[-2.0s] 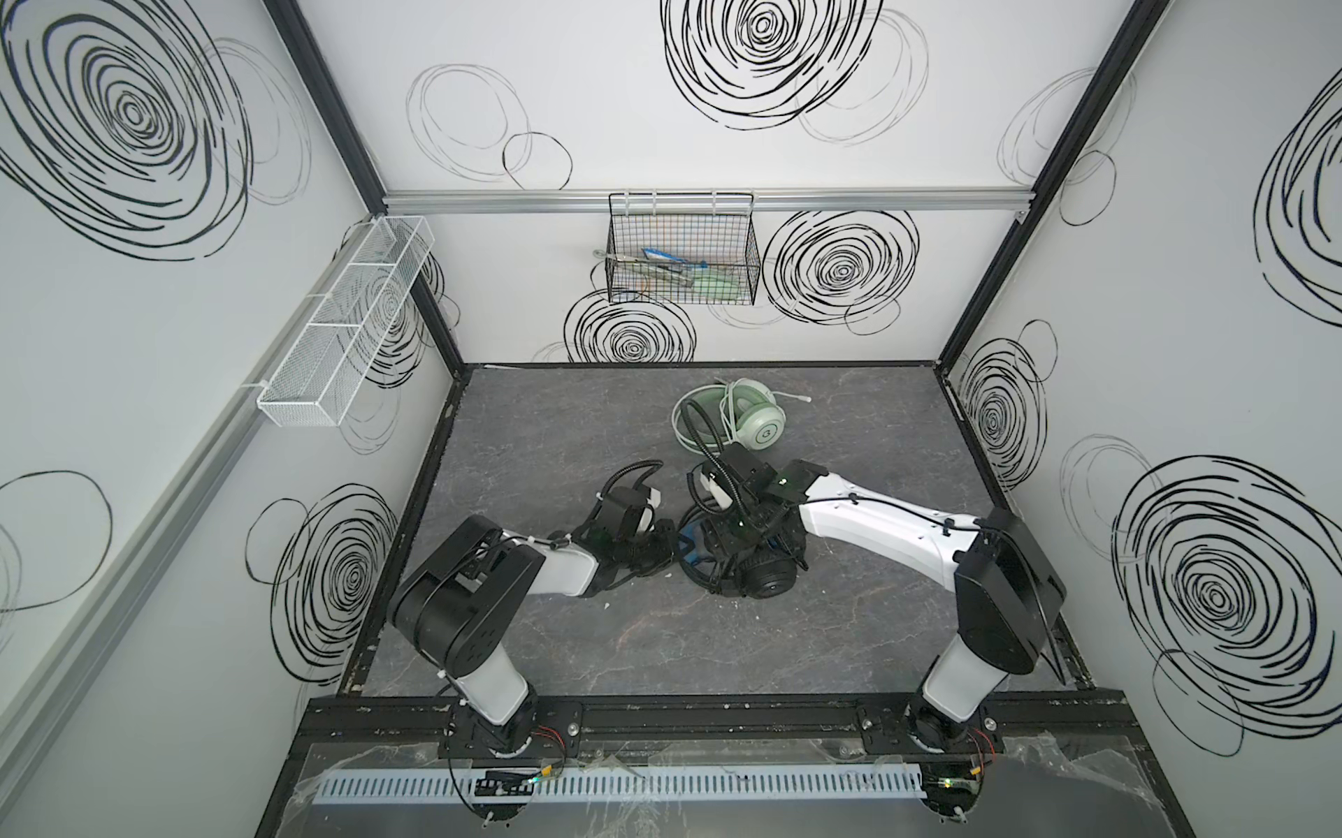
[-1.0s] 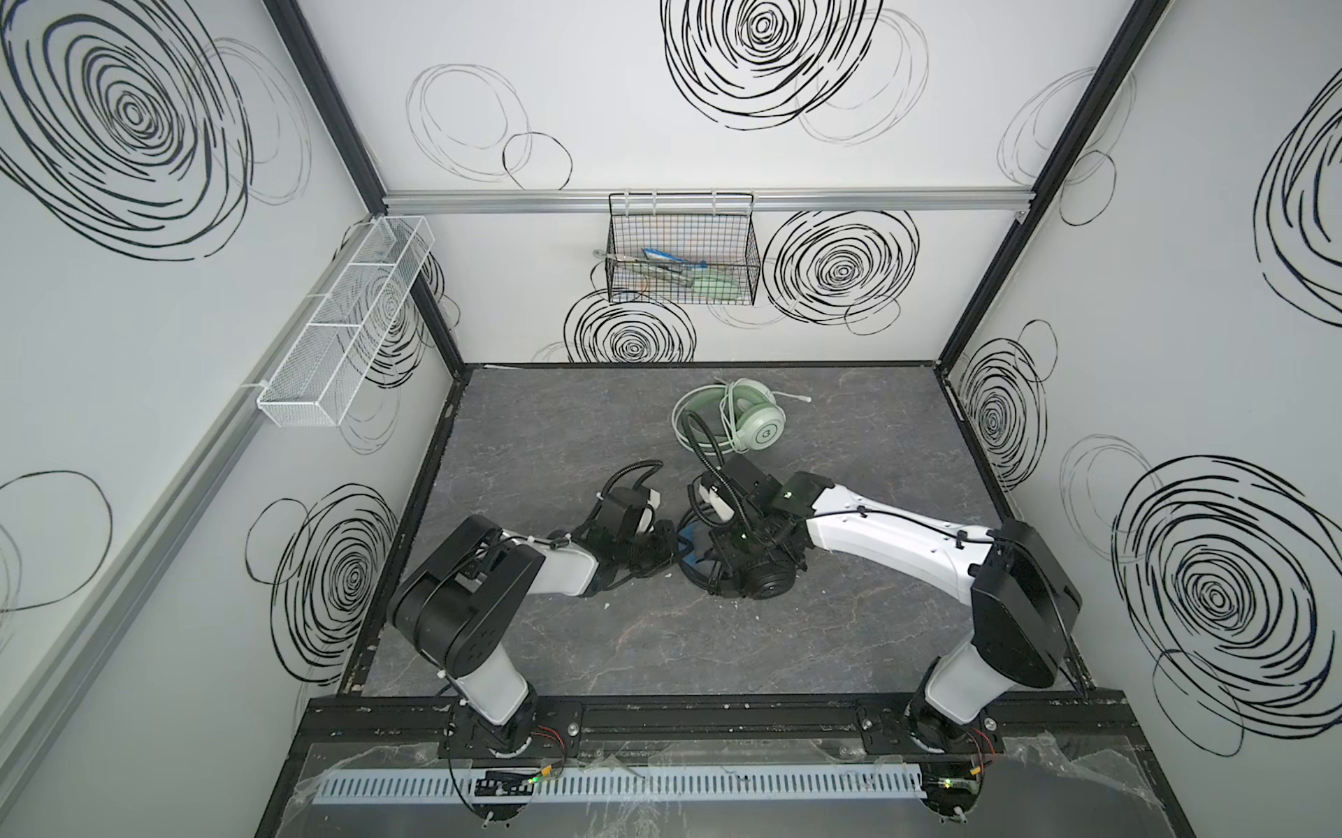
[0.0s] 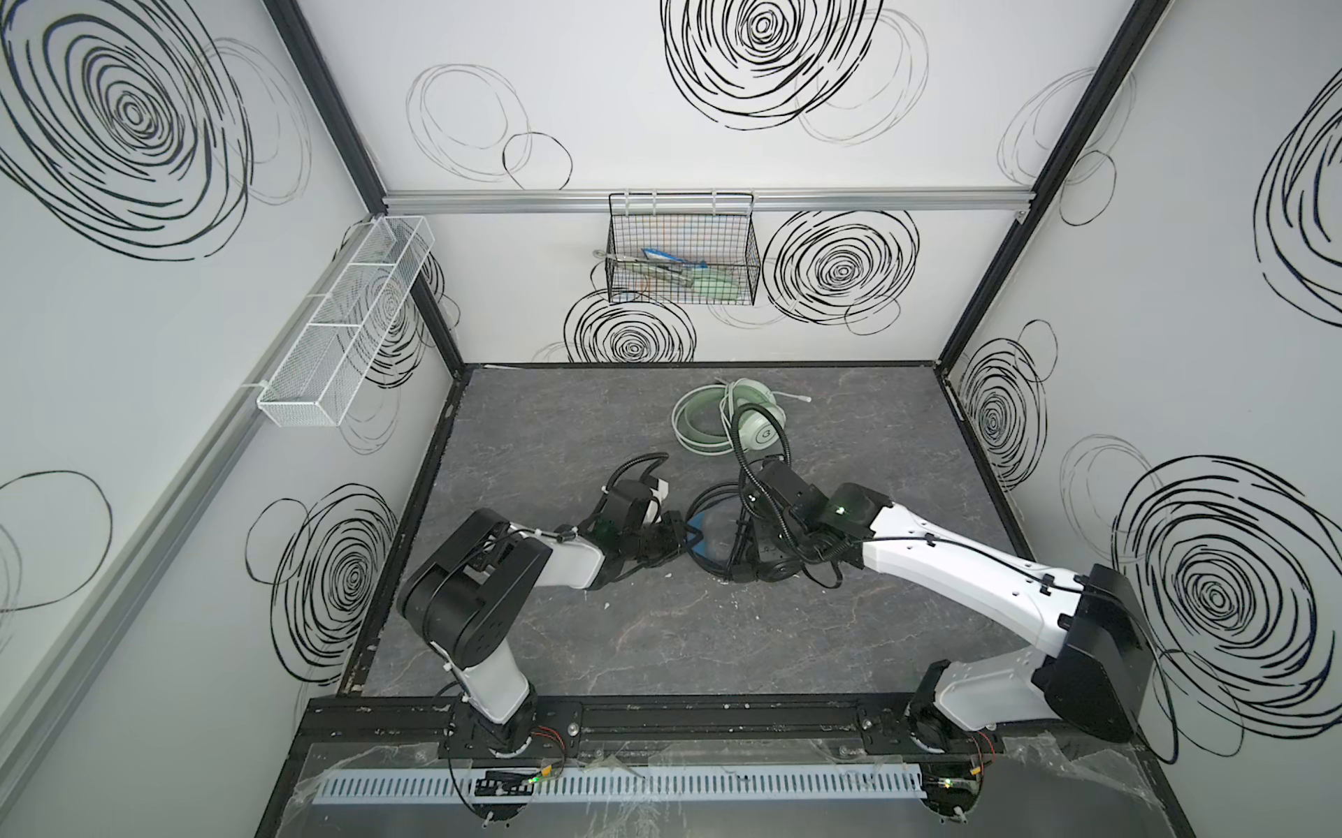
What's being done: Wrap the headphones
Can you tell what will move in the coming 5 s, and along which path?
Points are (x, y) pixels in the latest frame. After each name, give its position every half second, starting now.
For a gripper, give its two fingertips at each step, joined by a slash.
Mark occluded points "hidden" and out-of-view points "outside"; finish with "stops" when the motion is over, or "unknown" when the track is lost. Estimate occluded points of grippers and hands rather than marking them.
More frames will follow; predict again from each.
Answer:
robot's right gripper: (773, 531)/(773, 531) (790, 533)/(791, 533) (793, 529)/(793, 528) (769, 527)/(769, 527) (765, 525)/(766, 525) (754, 527)/(754, 527) (742, 531)/(743, 531) (730, 531)/(748, 531) (735, 529)/(762, 527) (738, 530)/(765, 527) (748, 530)/(773, 526)

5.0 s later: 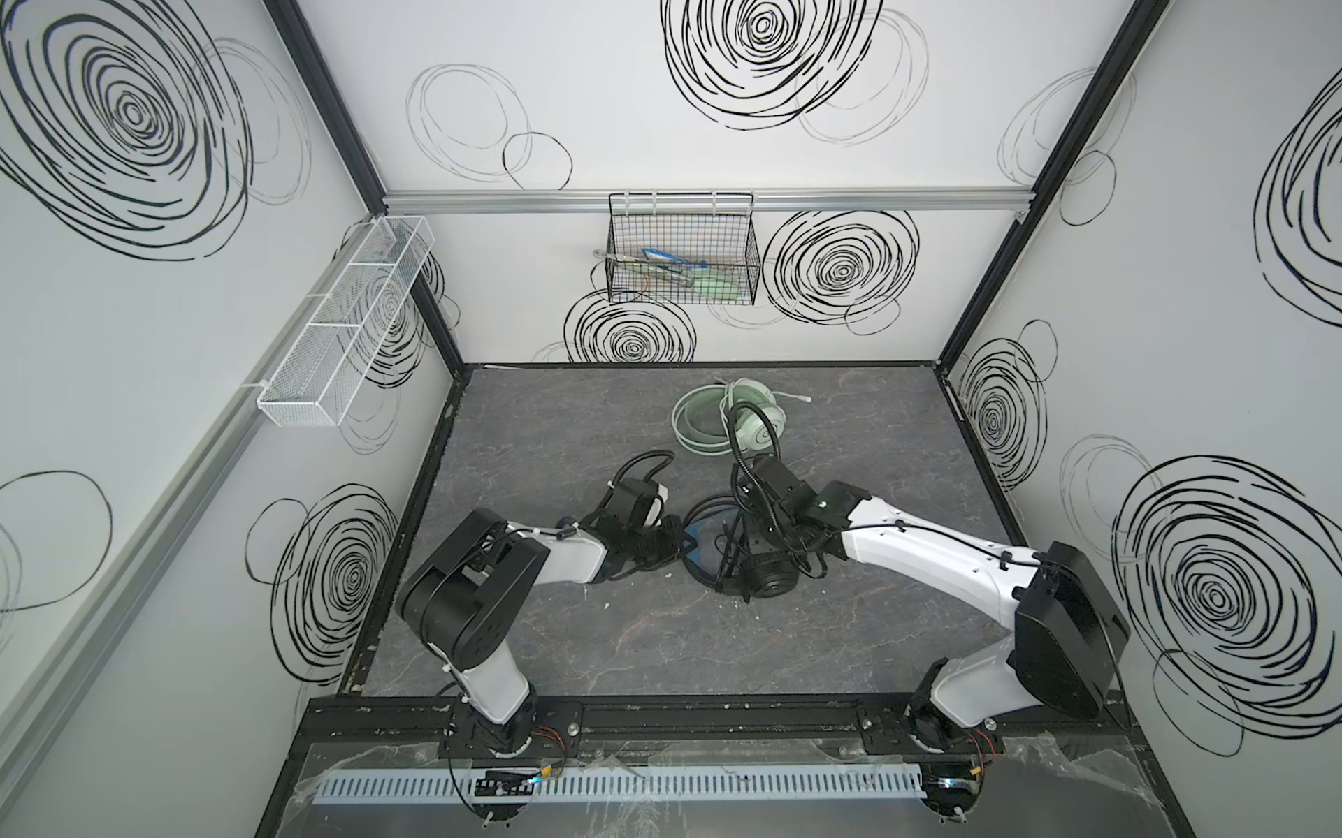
robot's right gripper: (749, 530)/(773, 526) (728, 527)/(756, 518) (699, 583)/(730, 559) (717, 583)/(735, 568) (734, 559)/(739, 556) (750, 538)/(754, 536) (739, 537)/(743, 535) (738, 533)/(744, 533) (727, 531)/(752, 530) (725, 519)/(759, 517) (727, 505)/(762, 503)

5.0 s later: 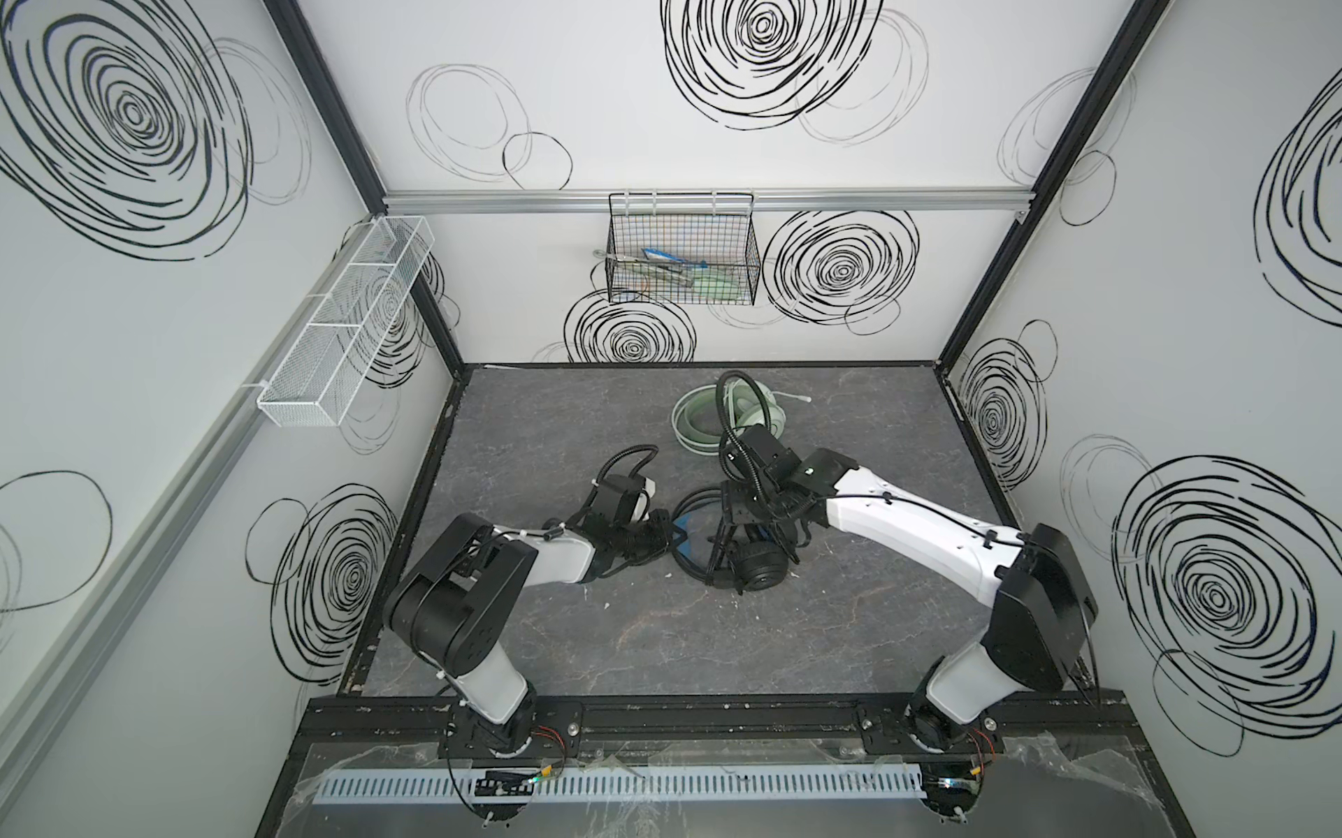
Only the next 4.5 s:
black and blue headphones: (734, 538) (725, 520) (667, 488) (641, 460) (615, 433) (604, 427) stops
robot's left gripper: (685, 537)/(686, 537) (681, 515)/(682, 514) (626, 489)/(627, 488) (575, 455)/(576, 454) (569, 426)/(575, 421) (542, 437)/(577, 419) (531, 458)/(578, 447) (522, 485)/(574, 477) (518, 494)/(570, 491) (521, 483)/(572, 481)
robot's right gripper: (727, 505)/(762, 503) (777, 429)/(831, 431) (796, 431)/(850, 432) (789, 451)/(840, 446) (785, 449)/(837, 443) (786, 429)/(841, 424) (836, 450)/(893, 454) (903, 490)/(955, 514) (904, 484)/(953, 503) (867, 485)/(914, 491)

